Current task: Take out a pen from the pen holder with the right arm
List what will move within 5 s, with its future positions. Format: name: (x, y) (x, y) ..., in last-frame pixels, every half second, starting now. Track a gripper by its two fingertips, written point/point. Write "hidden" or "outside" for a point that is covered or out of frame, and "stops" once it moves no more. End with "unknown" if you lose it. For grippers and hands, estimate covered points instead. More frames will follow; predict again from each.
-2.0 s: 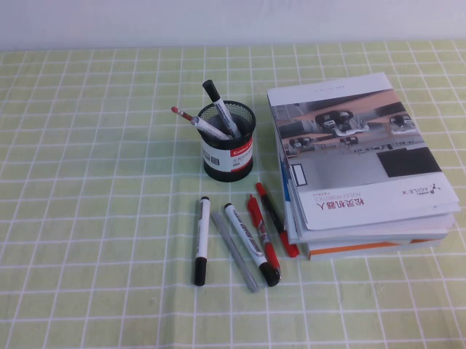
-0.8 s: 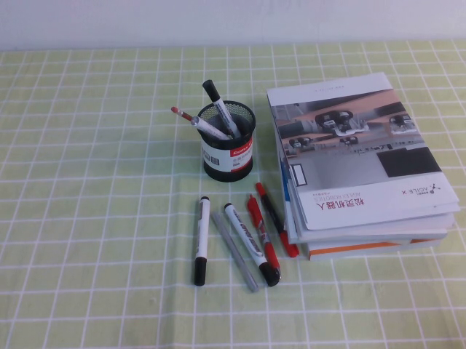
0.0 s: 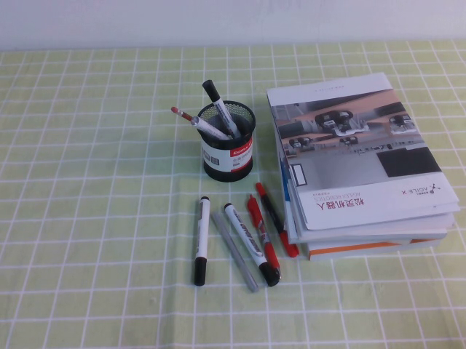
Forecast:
black robot gripper: outside outside outside outside outside (273, 176)/(281, 145) (210, 140)/(233, 107) (198, 118)/(227, 93) (199, 113)/(228, 90) (202, 111)/(230, 90) (204, 112)/(228, 94)

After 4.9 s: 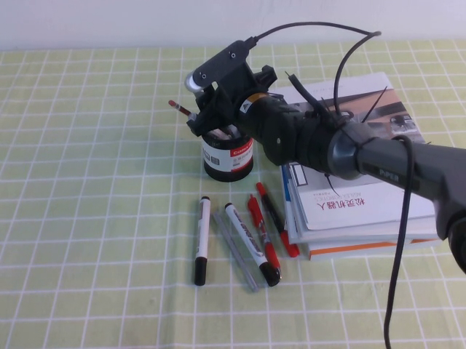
white marker with black cap: (226, 116) (226, 116) (227, 117) (227, 110) (228, 60) (209, 129) (190, 197) (177, 247) (184, 247) (194, 247) (216, 241)
black robot gripper: (203, 112)/(229, 93) (208, 109)/(226, 97) (213, 105)/(223, 99) (213, 98)/(223, 92) (216, 49)/(227, 44) (194, 109)/(205, 104) (172, 169)/(184, 165) (158, 214)/(171, 210) (167, 216)/(180, 213) (179, 219)/(192, 216) (199, 213)/(212, 209)

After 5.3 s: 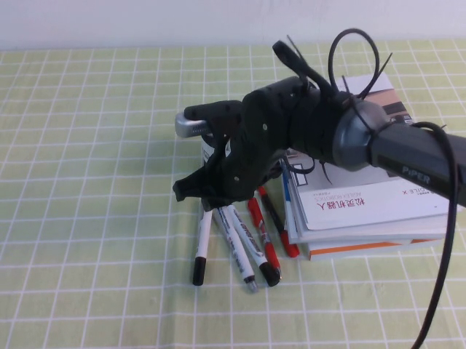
white marker with black cap: (231, 236) (232, 252) stops
black robot gripper: (213, 208)/(225, 204) (215, 225)/(227, 221) (213, 223)/(225, 219) (205, 208)/(229, 199) (265, 190)/(300, 190) (381, 266)/(387, 241) outside outside outside outside outside

